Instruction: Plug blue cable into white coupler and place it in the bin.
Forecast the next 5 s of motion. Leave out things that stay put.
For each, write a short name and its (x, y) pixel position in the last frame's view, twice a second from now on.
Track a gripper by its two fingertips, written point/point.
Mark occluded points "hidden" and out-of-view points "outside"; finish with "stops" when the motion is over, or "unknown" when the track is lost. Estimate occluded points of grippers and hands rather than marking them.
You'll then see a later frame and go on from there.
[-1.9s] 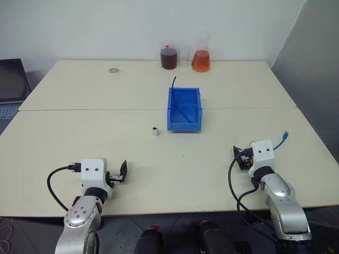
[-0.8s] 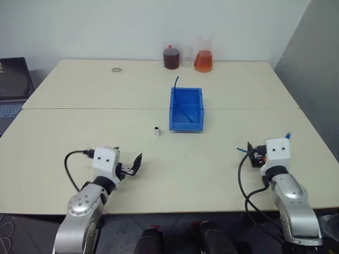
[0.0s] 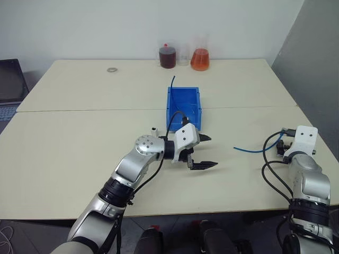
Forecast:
blue cable with plug: (264, 149) (264, 149) (264, 148) (267, 149) (265, 145) (211, 160) (194, 168) (196, 170) (197, 170) stops
left gripper: (211, 139)/(218, 164) (210, 140)/(216, 165) (208, 141)/(215, 166) (195, 138)/(204, 161) (162, 130)/(178, 149) (128, 176)/(151, 185) (120, 191)/(145, 199) (129, 159)/(143, 177) (154, 159)/(156, 182) (160, 158)/(162, 178) (160, 165)/(161, 172)
right gripper: (280, 140)/(309, 142) (276, 138)/(301, 140) (273, 136)/(292, 139) (268, 133)/(275, 134) (250, 128)/(253, 127) (187, 150)/(189, 148) (171, 165)/(173, 152) (189, 172)/(190, 151) (198, 167)/(203, 148) (204, 167)/(212, 149) (204, 165)/(213, 147)

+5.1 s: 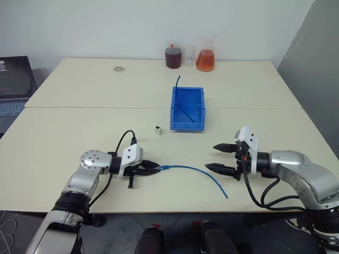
blue cable with plug: (200, 171) (230, 103) (246, 95) (252, 94) (248, 90) (243, 85) (243, 85) (245, 85) (248, 85) stops
left gripper: (160, 166)/(160, 170) (186, 123)/(188, 127) (199, 122)/(201, 124) (203, 125)/(205, 127) (202, 126)/(203, 128) (201, 126)/(202, 128) (201, 127)/(203, 129) (200, 129)/(203, 131) (200, 131)/(204, 133) (186, 130)/(195, 135) (166, 131)/(181, 137)
right gripper: (204, 165)/(213, 147) (204, 143)/(213, 131) (205, 123)/(212, 118) (203, 118)/(208, 116) (203, 119)/(206, 118) (202, 121)/(205, 120) (203, 121)/(205, 120) (202, 121)/(204, 120) (202, 121)/(204, 120) (202, 118)/(204, 117) (202, 117)/(204, 116)

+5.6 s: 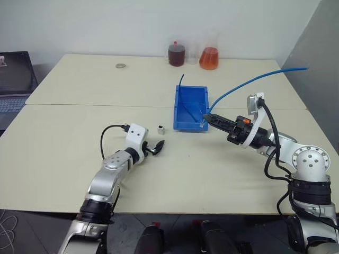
blue cable with plug: (247, 84) (250, 83) (252, 84) (251, 85) (232, 87) (209, 119) (203, 133) (204, 143) (208, 156) (213, 127) (217, 99)
white coupler: (161, 130) (160, 130) (158, 129) (164, 145) (184, 161) (183, 162) (183, 163) (183, 164) (183, 165) (184, 148) (185, 132)
left gripper: (142, 132)/(164, 140) (149, 130)/(165, 135) (153, 129)/(163, 132) (161, 144)/(168, 148) (182, 158)/(188, 166) (182, 159)/(186, 168) (182, 160)/(186, 168) (182, 161)/(186, 169) (182, 162)/(186, 170) (179, 150)/(185, 163) (176, 138)/(184, 155)
right gripper: (203, 116)/(205, 115) (205, 116)/(207, 115) (207, 116)/(209, 115) (206, 116)/(208, 115) (192, 130)/(194, 128) (185, 149)/(186, 146) (179, 153)/(181, 150) (180, 158)/(181, 154) (181, 162)/(182, 157) (183, 143)/(185, 139) (185, 124)/(187, 121)

